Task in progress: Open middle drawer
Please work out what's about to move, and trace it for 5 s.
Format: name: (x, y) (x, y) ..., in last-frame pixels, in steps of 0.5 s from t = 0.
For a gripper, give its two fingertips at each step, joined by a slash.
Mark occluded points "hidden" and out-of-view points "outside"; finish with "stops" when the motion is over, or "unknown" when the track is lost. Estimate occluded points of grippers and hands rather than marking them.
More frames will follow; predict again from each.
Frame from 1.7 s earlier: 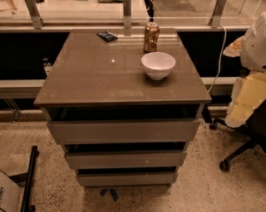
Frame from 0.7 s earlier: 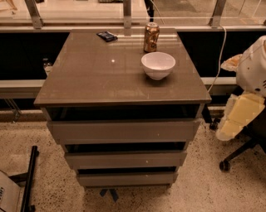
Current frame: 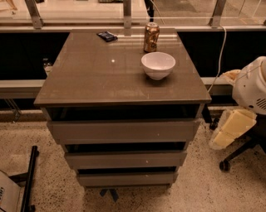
robot gripper: (219, 77)/(213, 147) (209, 91)/(211, 161) (203, 102)/(206, 169) (199, 112)/(200, 176) (194, 121)/(193, 182) (185, 128)/(182, 187) (177, 137)/(170, 192) (172, 144)/(160, 194) (172, 147)/(159, 191) (172, 148)/(158, 188) (172, 147)/(156, 187)

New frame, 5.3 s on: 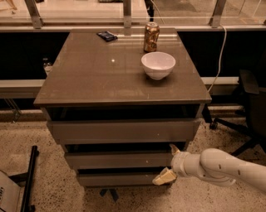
grey middle drawer: (126, 157) (126, 157) (126, 157) (126, 158) (126, 159) (126, 164) stops
robot gripper: (170, 144)/(154, 182) (168, 142)/(152, 177) (167, 143)/(150, 174) (163, 147)/(154, 169) (160, 152)/(157, 164) (160, 163)/(159, 171) (160, 164)/(158, 173) (159, 162)/(158, 176) (160, 154)/(156, 186) (163, 152)/(158, 193) (162, 155)/(158, 192)

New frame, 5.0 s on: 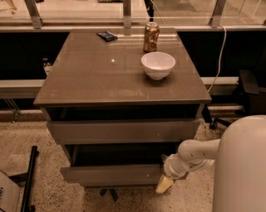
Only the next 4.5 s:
grey middle drawer: (126, 164) (126, 168) (126, 172) (126, 172) (126, 172) (126, 172) (126, 172) (126, 174) (126, 178) (126, 181)
robot gripper: (162, 155)/(158, 192) (161, 166)/(158, 191) (160, 177)/(159, 190) (162, 174)/(161, 198) (164, 170)/(164, 207) (166, 170)/(166, 210) (167, 176)/(170, 210) (167, 179)/(168, 210) (167, 185)/(167, 206) (167, 188)/(167, 204)

